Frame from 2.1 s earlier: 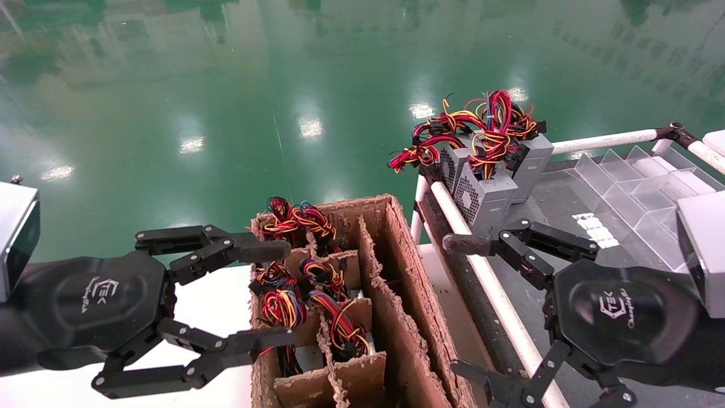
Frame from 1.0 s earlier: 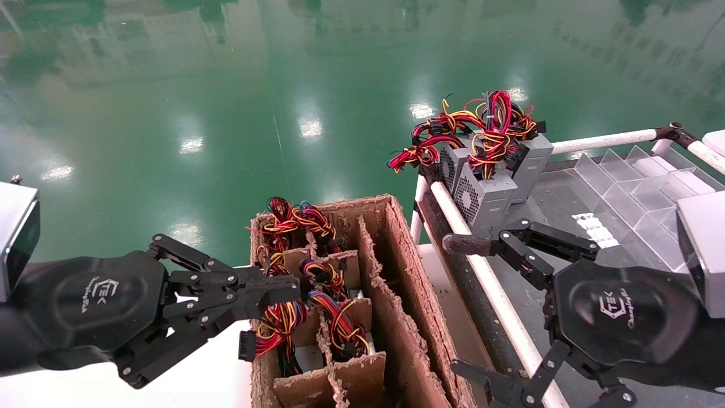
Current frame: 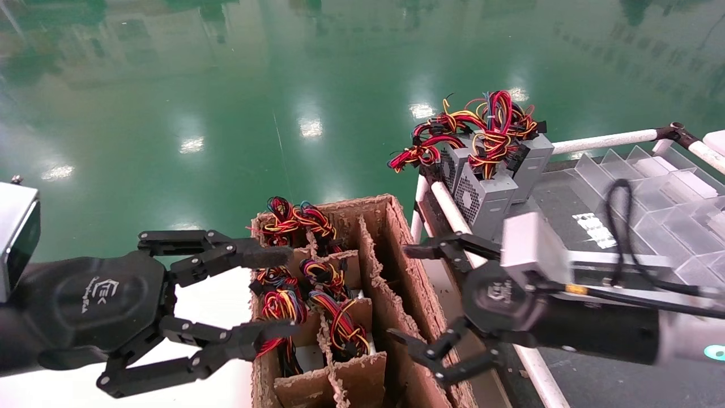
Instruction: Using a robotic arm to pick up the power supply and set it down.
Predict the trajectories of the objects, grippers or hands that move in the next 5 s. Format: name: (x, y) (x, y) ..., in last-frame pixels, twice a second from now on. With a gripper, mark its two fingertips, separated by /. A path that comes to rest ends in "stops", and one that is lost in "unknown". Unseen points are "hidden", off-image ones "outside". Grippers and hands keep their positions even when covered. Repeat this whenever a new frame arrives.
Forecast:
grey power supply with coloured cables: (348, 342) (348, 342) (348, 342) (348, 342) (348, 342) (348, 342) (348, 341) (350, 334) (359, 309) (377, 270) (441, 196)
robot's left gripper: (296, 316)/(296, 266) (285, 344)/(286, 246) (275, 359)/(278, 237) stops
robot's right gripper: (390, 340)/(407, 269) (373, 336)/(390, 276) (327, 349)/(343, 292) (307, 350)/(325, 295) (310, 341)/(327, 296) (318, 329)/(328, 303) (322, 313)/(325, 306) (317, 292)/(318, 290) (320, 256)/(322, 253) (365, 166)/(366, 164) (467, 67)/(469, 65)

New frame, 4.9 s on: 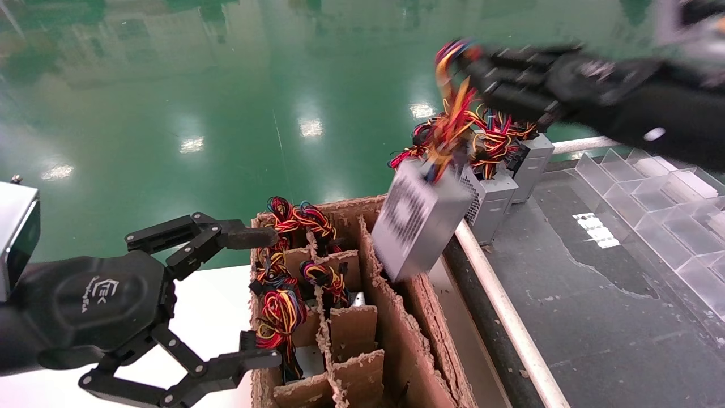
grey power supply with coloured cables: (424, 198) (510, 186) (542, 223) (544, 219) (545, 216) (545, 204) (537, 193) (523, 193) (520, 175) (517, 187) (517, 186)
robot's right gripper: (444, 79)/(446, 77) (539, 70)/(540, 69) (574, 114)/(576, 112) (577, 121)/(579, 119) (580, 119)/(581, 118) (576, 111)/(578, 110) (553, 103)/(555, 101) (523, 98)/(525, 96) (513, 87)/(515, 86) (509, 102)/(511, 100) (511, 104)/(520, 95)

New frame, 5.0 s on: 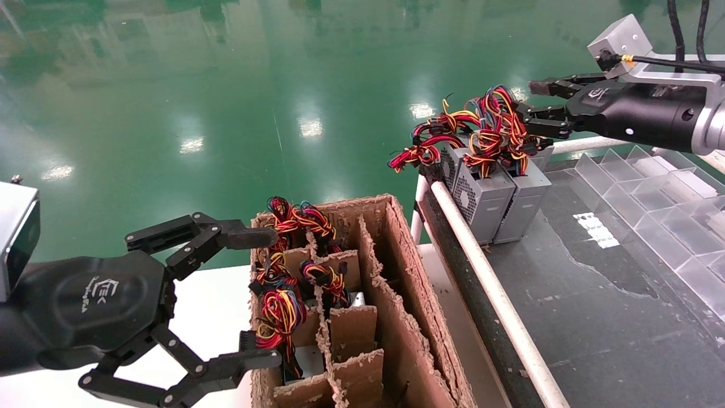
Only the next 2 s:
robot's right gripper: (511, 104)/(520, 95) (509, 63)/(533, 38) (506, 78)/(537, 39) (491, 129)/(519, 82) (468, 207)/(488, 147)

